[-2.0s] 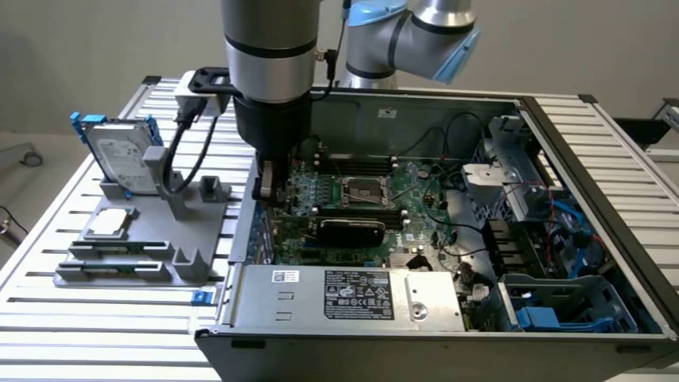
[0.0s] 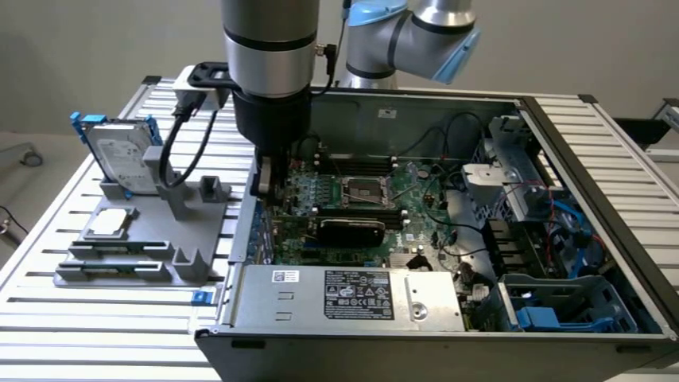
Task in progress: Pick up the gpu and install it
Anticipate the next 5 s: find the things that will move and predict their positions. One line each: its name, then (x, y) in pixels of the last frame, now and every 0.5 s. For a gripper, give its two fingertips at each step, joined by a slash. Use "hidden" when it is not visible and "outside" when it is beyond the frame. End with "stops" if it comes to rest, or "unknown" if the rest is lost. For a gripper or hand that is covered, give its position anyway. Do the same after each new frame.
gripper: (277, 202)/(277, 203) (278, 203)/(278, 203) (278, 203)/(278, 204) (280, 202)/(280, 203) (287, 201)/(287, 201) (298, 201)/(298, 202) (310, 201)/(310, 202) (319, 202)/(319, 202) (327, 203)/(327, 203) stops

